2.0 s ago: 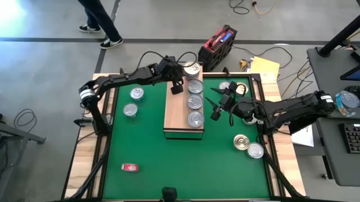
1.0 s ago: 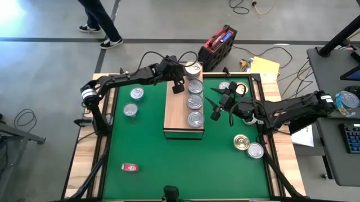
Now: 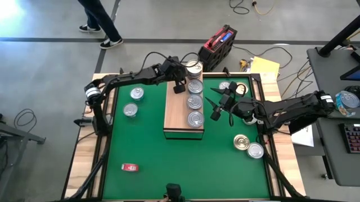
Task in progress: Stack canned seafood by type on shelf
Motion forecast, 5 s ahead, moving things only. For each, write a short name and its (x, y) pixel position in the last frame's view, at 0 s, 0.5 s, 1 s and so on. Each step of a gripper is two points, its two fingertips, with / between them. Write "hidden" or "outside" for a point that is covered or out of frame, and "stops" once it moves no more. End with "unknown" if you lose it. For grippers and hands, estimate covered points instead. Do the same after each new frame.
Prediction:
robot's left gripper: (186, 74)/(186, 74) (187, 74)/(187, 74) (179, 72)/(179, 72) (175, 89)/(175, 89) (167, 105)/(167, 105) (164, 117)/(164, 117) (160, 124)/(160, 124) (159, 123)/(159, 123) stops
robot's right gripper: (205, 97)/(210, 89) (205, 97)/(210, 89) (205, 97)/(210, 89) (202, 115)/(204, 107) (207, 135)/(207, 134) (204, 146)/(204, 146) (202, 144)/(202, 144) (201, 139)/(201, 139) (202, 136)/(202, 135) stops

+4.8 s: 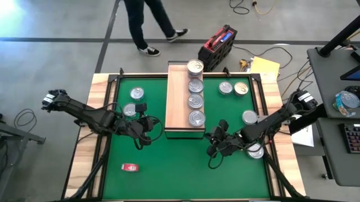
robot's left gripper: (159, 121)/(159, 121) (159, 121)/(159, 121) (159, 123)/(159, 123) (157, 131)/(157, 131) (152, 146)/(152, 146) (146, 156)/(146, 156) (148, 154)/(148, 154) (151, 145)/(151, 145) (150, 134)/(150, 134) (149, 133)/(149, 133) (149, 132)/(149, 132)
robot's right gripper: (203, 133)/(203, 133) (204, 133)/(204, 133) (204, 141)/(204, 141) (205, 148)/(205, 148) (203, 151)/(203, 150) (203, 150)/(203, 150) (212, 140)/(212, 139) (228, 109)/(228, 109) (232, 94)/(232, 93) (229, 85)/(229, 85) (225, 88)/(225, 88)

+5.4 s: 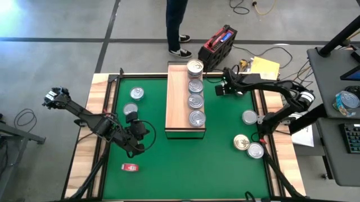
blue can with silver lid: (226, 88) (226, 88) (226, 88) (226, 89) (226, 94) (226, 102) (226, 104) (226, 106) (225, 108) stops
robot's right gripper: (226, 90)/(226, 89) (226, 92)/(226, 92) (226, 89)/(226, 89) (225, 93)/(225, 93) (224, 100)/(224, 100) (224, 106)/(225, 106) (225, 101)/(225, 101) (225, 107)/(225, 107) (222, 112)/(222, 112) (223, 108)/(223, 108) (225, 109)/(225, 109)

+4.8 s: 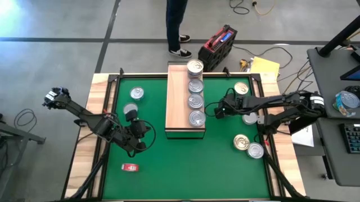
blue can with silver lid: (226, 110) (223, 111) (220, 122) (218, 135) (213, 148) (206, 155) (202, 160) stops
robot's left gripper: (151, 128)/(151, 128) (151, 129)/(151, 129) (152, 129)/(152, 129) (152, 129)/(152, 129) (156, 133)/(156, 133) (163, 150)/(163, 150) (168, 161)/(168, 161) (175, 168)/(175, 168) (179, 170)/(179, 170) (178, 169)/(178, 169) (181, 171)/(181, 171)
robot's right gripper: (225, 109)/(225, 109) (225, 112)/(225, 112) (222, 122)/(222, 122) (219, 134)/(220, 134) (215, 150)/(215, 150) (204, 160)/(204, 160) (207, 158)/(207, 157) (215, 156)/(215, 156) (210, 160)/(210, 160) stops

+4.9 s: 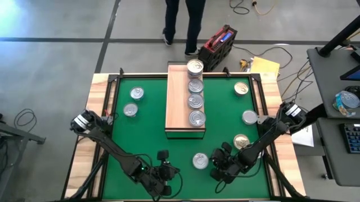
blue can with silver lid: (200, 161) (196, 162) (195, 162) (195, 162) (195, 162) (194, 162) (193, 162) (191, 162) stops
robot's left gripper: (180, 170)/(180, 170) (185, 171)/(185, 171) (185, 172)/(185, 172) (184, 168)/(184, 168) (190, 166)/(190, 166) (188, 165)/(188, 165) (188, 166)/(188, 166) (187, 168)/(187, 168) (186, 168)/(186, 168) (186, 168)/(186, 168) (186, 171)/(186, 171)
robot's right gripper: (209, 159)/(210, 159) (205, 160)/(206, 160) (211, 162)/(211, 162) (208, 162)/(208, 162) (207, 159)/(207, 159) (206, 160)/(207, 158) (203, 163)/(206, 156) (199, 165)/(202, 157) (194, 168)/(195, 157) (190, 170)/(190, 158) (187, 168)/(187, 163)

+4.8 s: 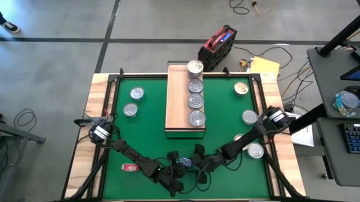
blue can with silver lid: (186, 163) (194, 165) (202, 167) (203, 168) (203, 168) (202, 169) (200, 168) (198, 168) (196, 167) (196, 164) (188, 150)
robot's left gripper: (187, 168)/(187, 168) (186, 175)/(186, 175) (186, 171)/(186, 171) (189, 181)/(189, 181) (184, 170)/(184, 170) (186, 162)/(186, 165) (187, 158)/(189, 172) (192, 159)/(194, 172) (193, 162)/(194, 167) (193, 160)/(194, 166) (186, 149)/(188, 155)
robot's right gripper: (187, 171)/(187, 161) (190, 168)/(190, 164) (201, 168)/(201, 164) (202, 169)/(202, 164) (202, 171)/(201, 166) (201, 170)/(200, 165) (198, 167)/(198, 162) (196, 169)/(196, 164) (195, 168)/(195, 163) (195, 171)/(195, 160) (204, 163)/(205, 150)

